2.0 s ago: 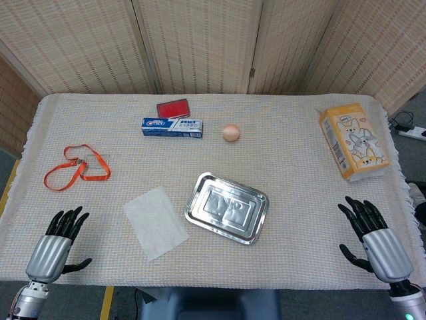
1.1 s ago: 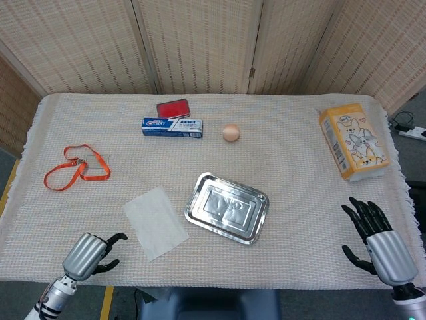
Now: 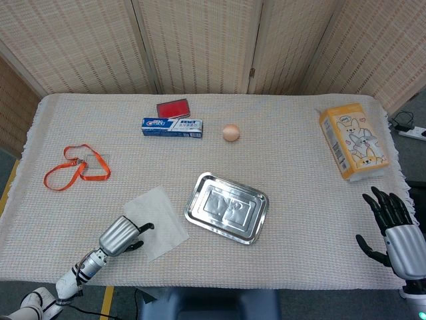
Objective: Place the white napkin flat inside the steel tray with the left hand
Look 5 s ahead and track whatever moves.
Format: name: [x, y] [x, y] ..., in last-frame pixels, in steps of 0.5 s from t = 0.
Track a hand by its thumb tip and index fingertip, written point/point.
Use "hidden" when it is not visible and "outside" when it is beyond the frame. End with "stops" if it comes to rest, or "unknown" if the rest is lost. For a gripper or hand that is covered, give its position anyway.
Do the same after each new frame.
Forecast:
white napkin: [156, 223] [156, 223] [156, 223] [156, 223] [156, 223] [158, 222] [159, 220] [163, 211] [186, 208] [209, 215] [224, 223]
left hand: [143, 243]/[153, 227] [139, 243]/[149, 227] [137, 245]/[147, 231] [141, 242]/[151, 229] [144, 240]/[149, 232] [146, 239]/[150, 234] [148, 235]/[152, 231] [155, 221]/[158, 217] [179, 219]/[183, 214] [204, 223]/[209, 219] [220, 232]/[226, 229]
right hand: [357, 235]/[363, 194] [356, 236]/[362, 195] [355, 237]/[360, 196] [355, 236]/[360, 195] [356, 235]/[361, 194] [355, 236]/[361, 195] [356, 236]/[361, 195] [361, 237]/[368, 195] [372, 237]/[384, 193] [382, 239]/[398, 194] [390, 242]/[407, 196]

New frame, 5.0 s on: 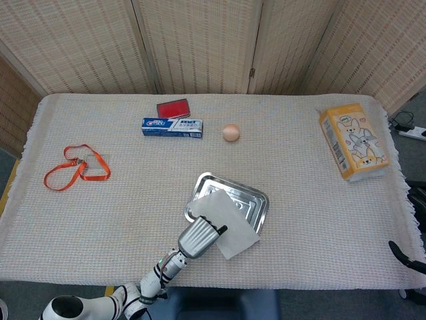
white napkin: [224, 223] [226, 221] [223, 219] [222, 211] [231, 209] [229, 209] stops
left hand: [220, 232]/[226, 229] [223, 232]/[228, 229] [222, 229]/[228, 225] [221, 223]/[228, 216] [225, 224]/[240, 207] [224, 225]/[242, 207] [218, 225]/[234, 206] [206, 223]/[220, 204] [201, 222]/[209, 203] [203, 223]/[208, 204] [203, 224]/[207, 208]
right hand: [390, 242]/[407, 196] [394, 244]/[410, 196] [395, 245]/[411, 197] [395, 243]/[411, 195] [398, 243]/[412, 196] [396, 244]/[410, 198] [390, 246]/[405, 198] [383, 245]/[398, 199] stops

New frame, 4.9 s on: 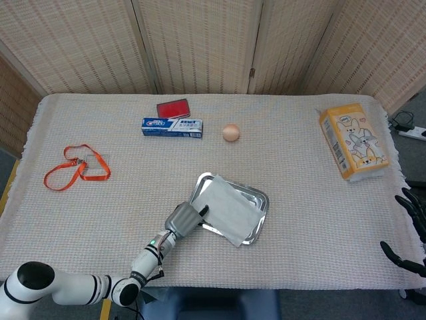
left hand: [203, 223]/[208, 207] [202, 226]/[205, 215] [206, 229]/[214, 214] [210, 237]/[219, 224] [214, 239]/[221, 227] [217, 237]/[224, 226] [222, 235]/[230, 223] [221, 234]/[232, 220] [187, 233]/[203, 212] [120, 240]/[135, 207] [67, 250]/[76, 209]
right hand: [381, 242]/[395, 196] [382, 244]/[396, 198] [379, 245]/[392, 199] [383, 248]/[397, 201] [385, 248]/[401, 202] [386, 247]/[402, 201] [387, 246]/[403, 199] [385, 246]/[399, 199] [376, 246]/[388, 200] [365, 244]/[372, 200] [357, 241]/[361, 198]

